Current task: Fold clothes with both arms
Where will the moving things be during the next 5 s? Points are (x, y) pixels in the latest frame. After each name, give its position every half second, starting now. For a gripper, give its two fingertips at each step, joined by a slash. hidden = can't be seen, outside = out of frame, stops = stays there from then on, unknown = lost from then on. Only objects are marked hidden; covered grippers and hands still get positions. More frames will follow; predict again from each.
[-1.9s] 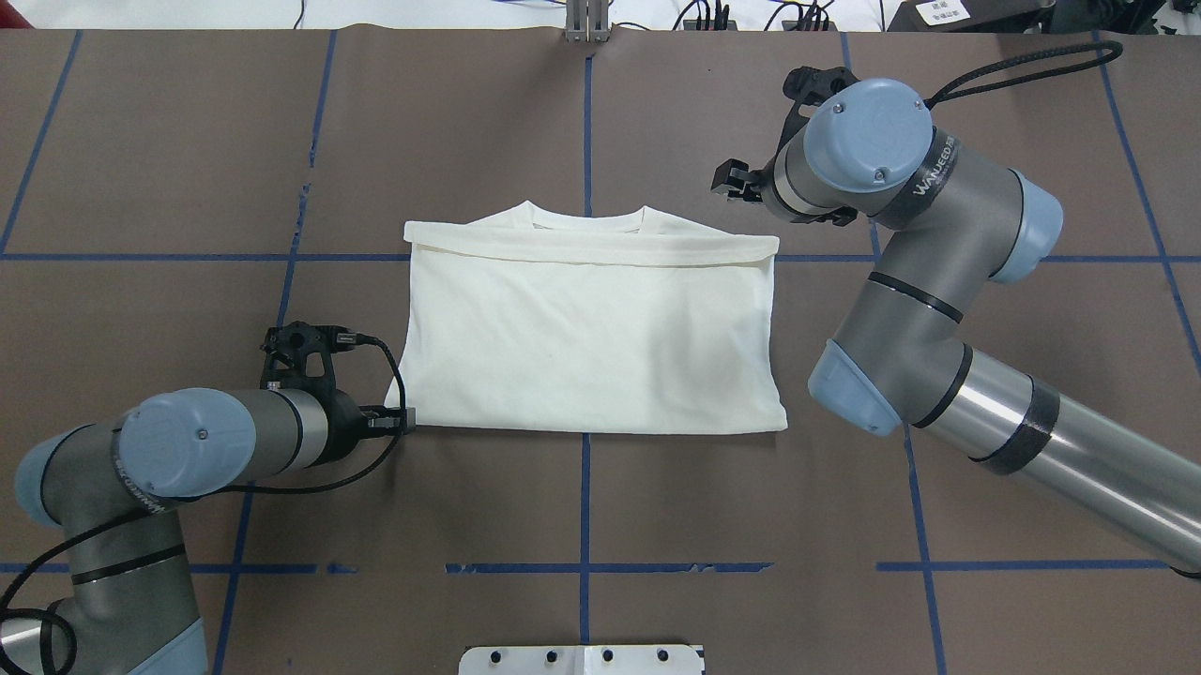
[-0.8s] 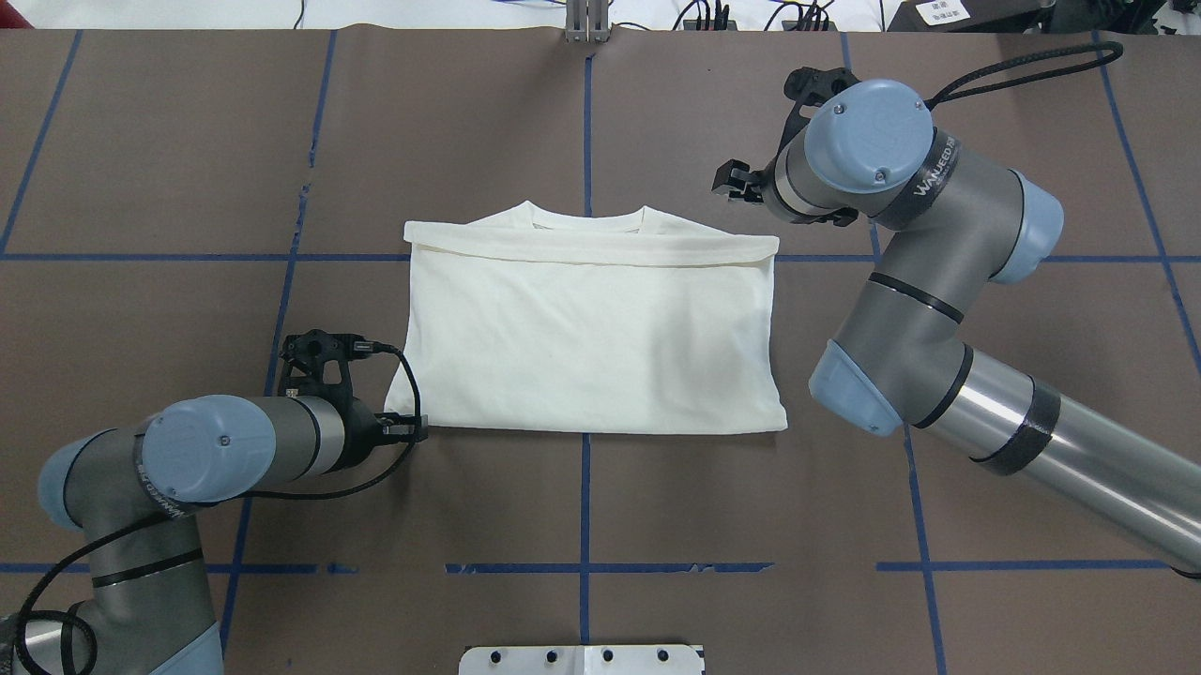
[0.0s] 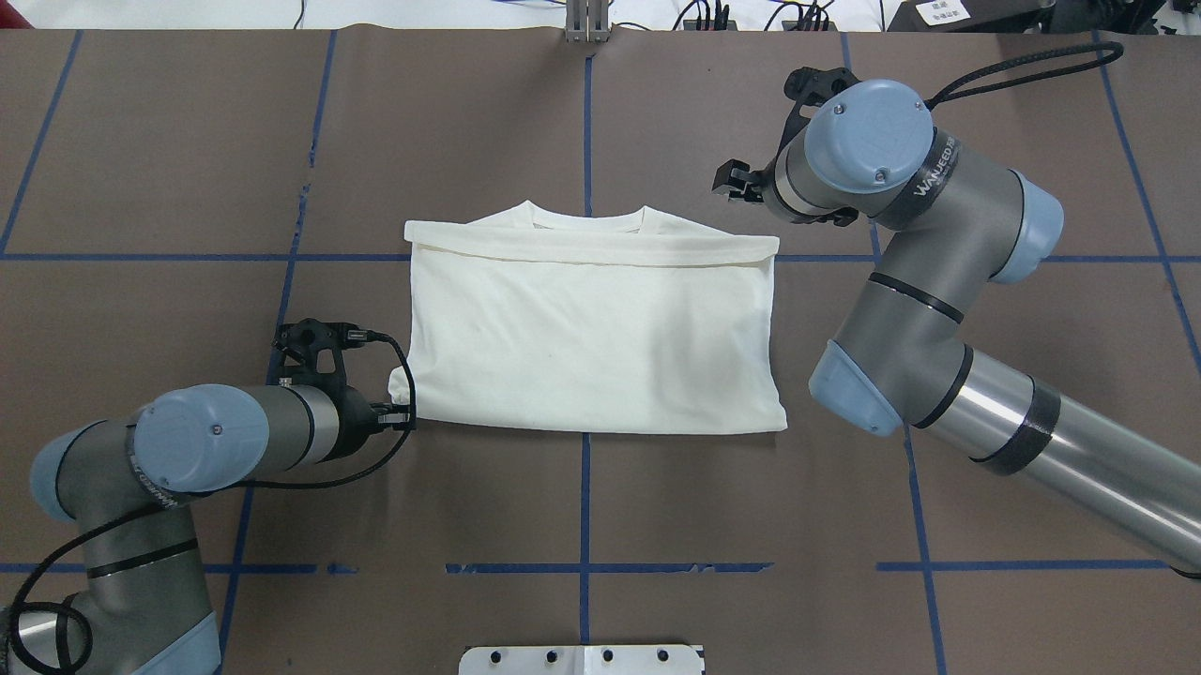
cream T-shirt: (589, 324) (557, 314) (510, 282) (474, 253) stops
robot's left gripper: (399, 410)/(400, 410) (341, 325)/(342, 325) (311, 200)/(312, 200) (350, 105)/(351, 105) (338, 85)/(369, 93) (308, 92)/(369, 110) (303, 96)/(364, 114) (302, 100)/(362, 117) stops
robot's right gripper: (735, 197)/(805, 215) (733, 196)/(803, 214) (728, 193)/(798, 211) (720, 190)/(791, 209) (695, 199)/(765, 222) (591, 208)/(651, 237) (565, 242)/(614, 263) (570, 262)/(613, 279) (569, 273)/(603, 286) (581, 282)/(593, 287) (588, 287)/(588, 288)

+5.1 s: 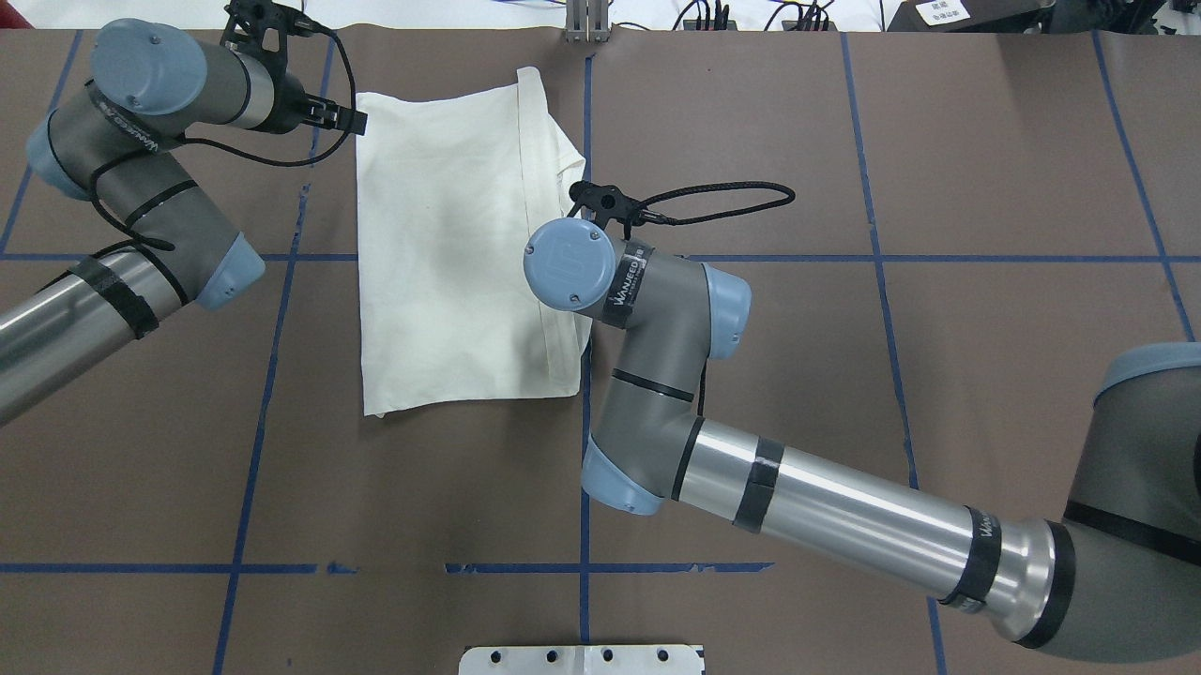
cream T-shirt: (471, 246) (551, 287) (597, 313) (612, 321) (612, 321) (612, 321) (612, 321) (612, 321) (612, 321) (616, 322) (623, 326)
robot's left gripper: (302, 107)/(361, 125) (308, 111)/(367, 129) (310, 120)/(369, 138) (310, 143)/(368, 158) (280, 244)/(339, 249) (285, 289)/(343, 291) (285, 299)/(343, 300) stops
robot's right gripper: (592, 289)/(593, 289) (679, 327)/(680, 327) (731, 366)/(732, 366) (715, 379)/(755, 386) (691, 412)/(762, 412) (668, 474)/(736, 453) (680, 486)/(712, 467) (693, 473)/(710, 462) (707, 464)/(708, 464) (740, 464)/(741, 463) (766, 468)/(769, 467)

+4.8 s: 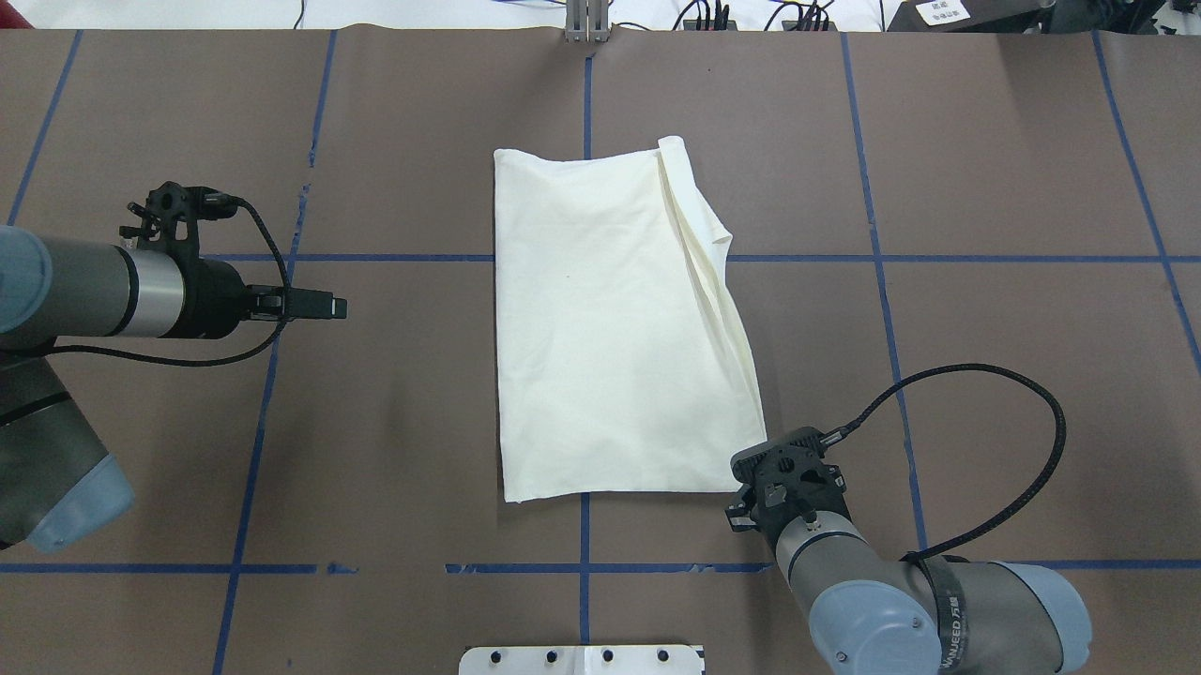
robot's left gripper: (287, 308)/(345, 309) (288, 308)/(346, 309) (334, 355)/(394, 347) (427, 461)/(485, 430) (487, 492)/(530, 455) (496, 486)/(534, 451) (506, 491)/(544, 457) (510, 492)/(548, 458) (514, 492)/(549, 462) (534, 477)/(537, 475) (538, 476)/(540, 474)
robot's right gripper: (763, 466)/(763, 466) (738, 475)/(777, 463) (695, 453)/(768, 447) (699, 410)/(769, 424) (704, 389)/(772, 410) (704, 388)/(772, 409) (705, 388)/(773, 409) (705, 388)/(773, 409) (706, 388)/(774, 409) (709, 388)/(777, 409) (723, 387)/(778, 426)

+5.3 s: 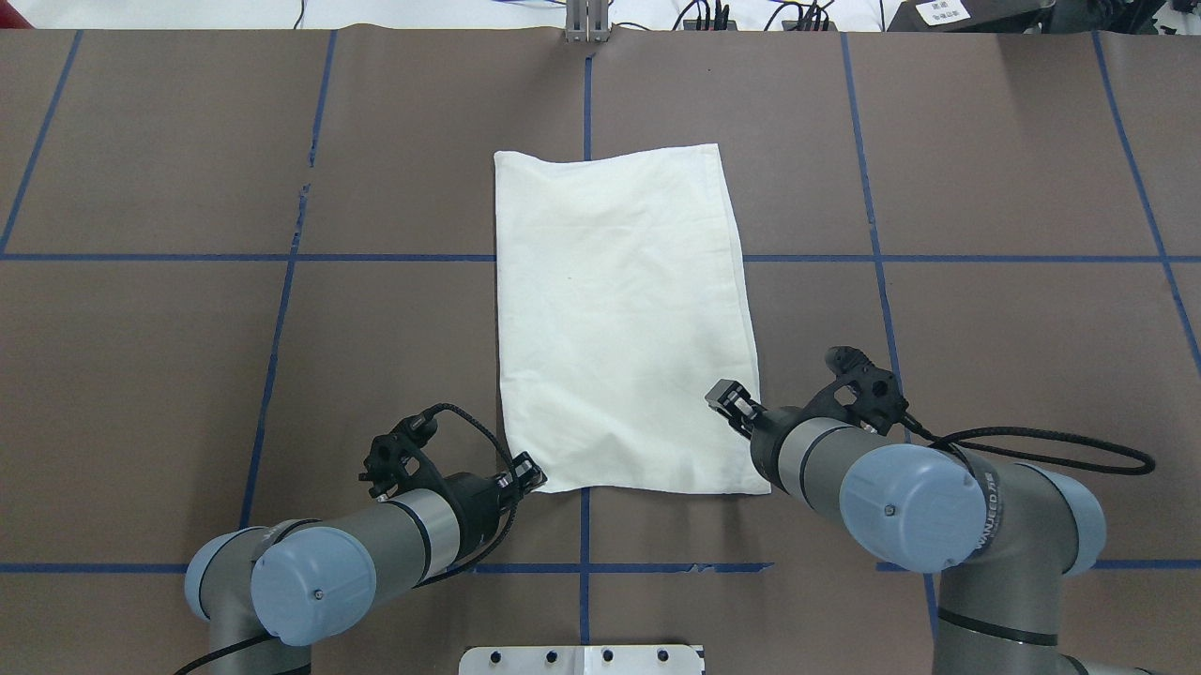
cream T-shirt: (625, 324) (625, 324) (625, 324) (625, 324) (625, 324) (625, 322) (625, 321) (622, 324) (611, 367) (608, 397) (609, 391)
robot's left gripper: (541, 474)/(542, 473) (545, 474)/(547, 472) (545, 473)/(547, 471) (547, 472)/(549, 470) (547, 471)/(549, 469) (548, 471)/(549, 469) (549, 471)/(551, 470) (552, 468)/(554, 466) (532, 475)/(534, 473) (505, 492)/(507, 491) (489, 428)/(492, 427)
robot's right gripper: (716, 402)/(756, 441) (707, 429)/(739, 465) (707, 446)/(742, 481) (710, 447)/(745, 482) (696, 438)/(729, 472) (684, 428)/(716, 461) (694, 431)/(708, 445) (700, 436)/(702, 437) (704, 450)/(705, 451) (708, 490)/(710, 492) (687, 418)/(689, 420)

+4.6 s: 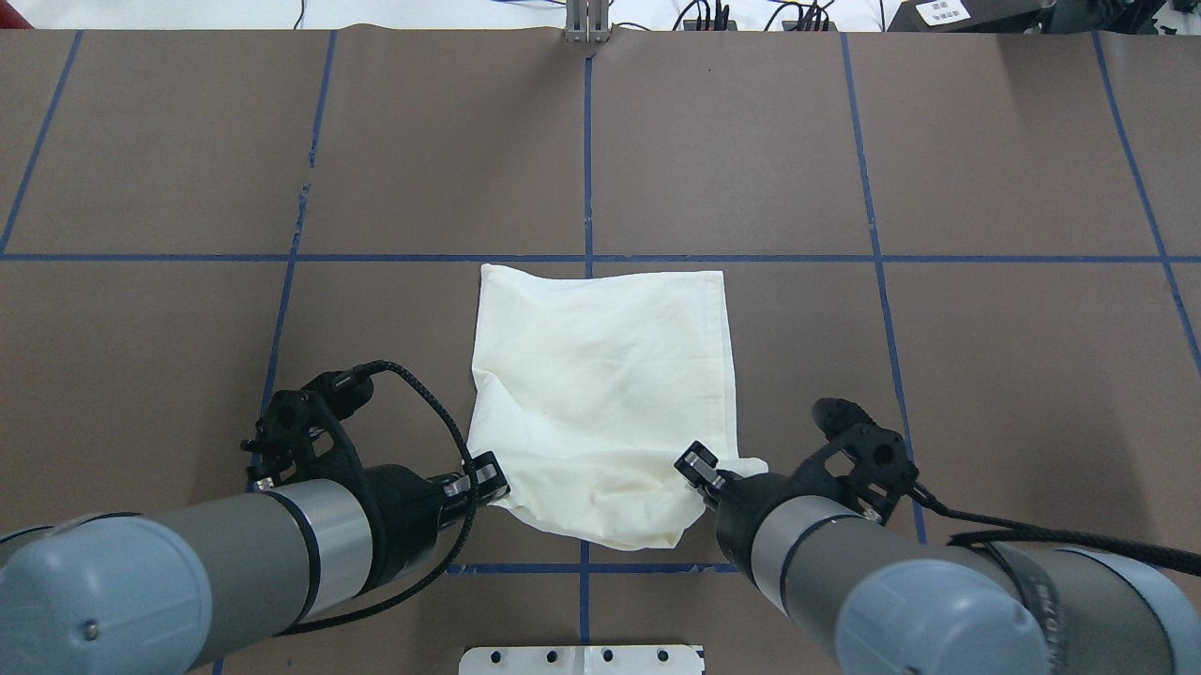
cream T-shirt: (608, 403) (609, 385) (610, 368) (608, 359) (607, 355) stops
robot's left gripper: (501, 482)/(503, 480) (489, 402)/(492, 400) (499, 323)/(502, 322) (503, 291)/(506, 290) (504, 294)/(506, 293) (505, 295)/(507, 295) (489, 301)/(524, 293) (443, 301)/(515, 295) stops
robot's right gripper: (699, 477)/(701, 479) (689, 396)/(690, 398) (675, 343)/(676, 344) (663, 311)/(664, 312) (664, 306)/(665, 307) (670, 301)/(671, 302) (649, 289)/(682, 313) (606, 321)/(671, 348) (603, 357)/(671, 362) (624, 337)/(691, 337) (643, 251)/(708, 254)

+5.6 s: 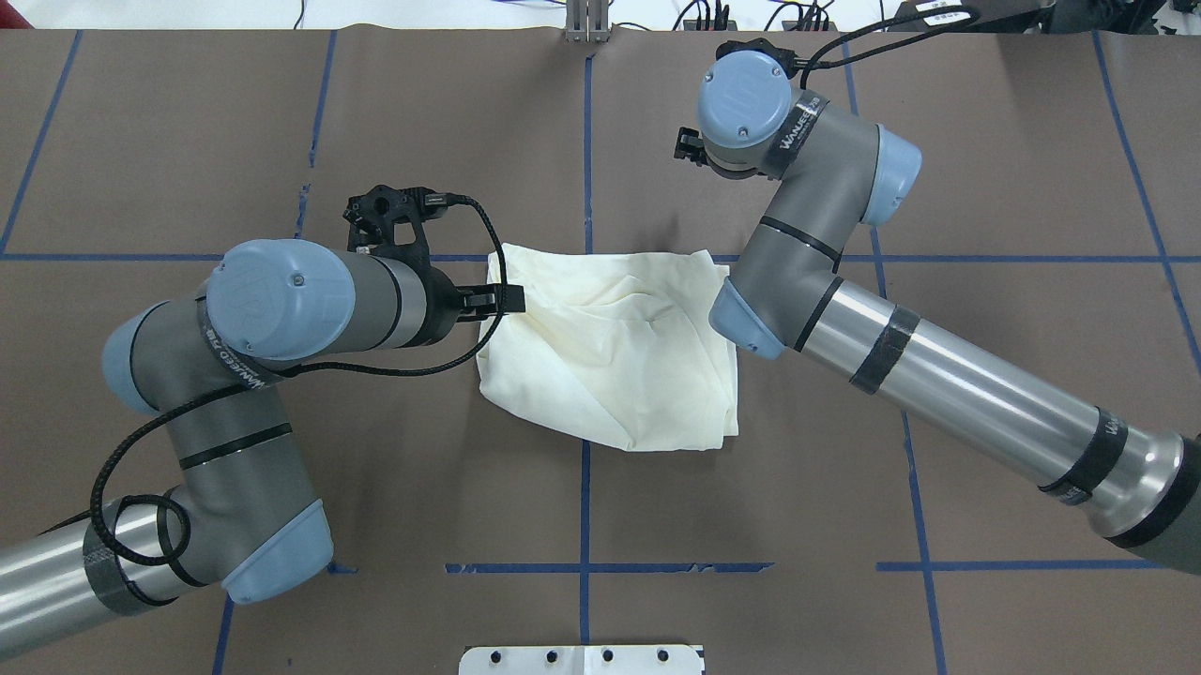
robot's left gripper: (441, 310)/(513, 303) (430, 313)/(502, 310) (405, 314)/(477, 317) (403, 314)/(475, 317) (403, 315)/(474, 318) (403, 315)/(474, 318) (403, 316)/(475, 319) (409, 324)/(481, 324) (456, 342)/(517, 330) (476, 345)/(529, 332) (487, 348)/(539, 335)
robot's right gripper: (700, 161)/(765, 173) (624, 203)/(690, 223) (600, 266)/(659, 293) (599, 275)/(658, 303) (612, 284)/(650, 303) (637, 279)/(638, 279) (667, 252)/(669, 252) (645, 214)/(682, 230) (638, 177)/(703, 203) stops

